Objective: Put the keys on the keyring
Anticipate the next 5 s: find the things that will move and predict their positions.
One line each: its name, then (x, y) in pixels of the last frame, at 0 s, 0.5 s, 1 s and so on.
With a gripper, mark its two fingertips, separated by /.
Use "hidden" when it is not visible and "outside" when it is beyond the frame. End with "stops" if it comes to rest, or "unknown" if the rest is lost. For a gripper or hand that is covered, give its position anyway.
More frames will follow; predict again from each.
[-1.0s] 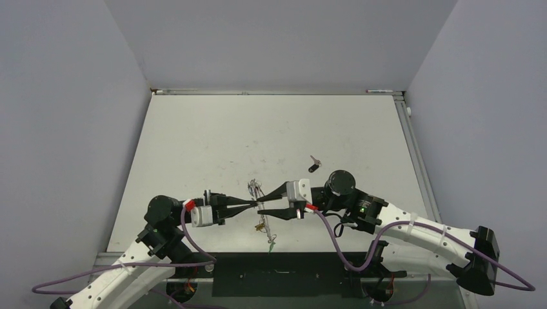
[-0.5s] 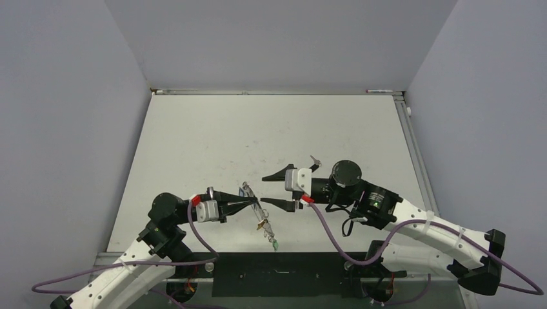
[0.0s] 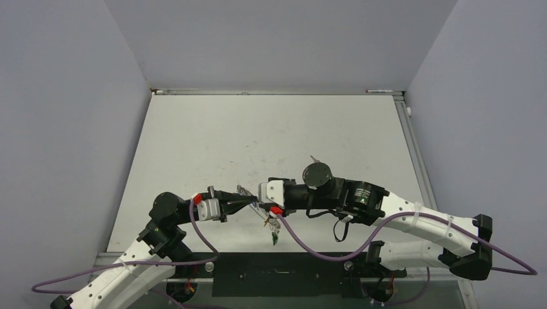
large metal keyring with tagged keys: (258, 207) (259, 205) (262, 202) (264, 199) (261, 202) (261, 203) (265, 198) (268, 194) (258, 201) (265, 189) (261, 182)
robot's left gripper: (257, 197)/(257, 199) (257, 197)/(257, 198) (256, 194)/(257, 199) (254, 190)/(257, 202) (254, 187)/(258, 202) (254, 188)/(257, 198) (256, 193)/(256, 195) (255, 191)/(256, 194) (253, 186)/(255, 193) (247, 179)/(253, 194) (212, 159)/(231, 175)
robot's right gripper: (259, 204)/(259, 191) (259, 201)/(258, 192) (258, 198)/(258, 195) (262, 192)/(262, 189) (260, 194)/(260, 191) (257, 197)/(257, 193) (257, 194)/(258, 191) (258, 191)/(259, 188) (259, 190)/(260, 186) (261, 183)/(262, 179) (251, 172)/(253, 169)

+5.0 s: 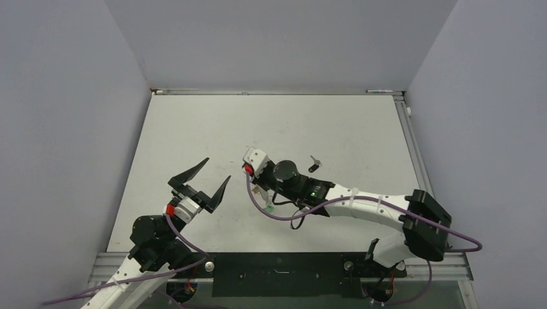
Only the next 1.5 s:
large metal keyring with tagged keys: (261, 182) (256, 176) (271, 178) (271, 178)
robot's right gripper: (249, 169)/(251, 167) (271, 170)/(273, 168) (278, 155)/(301, 146) (293, 142)/(319, 137)

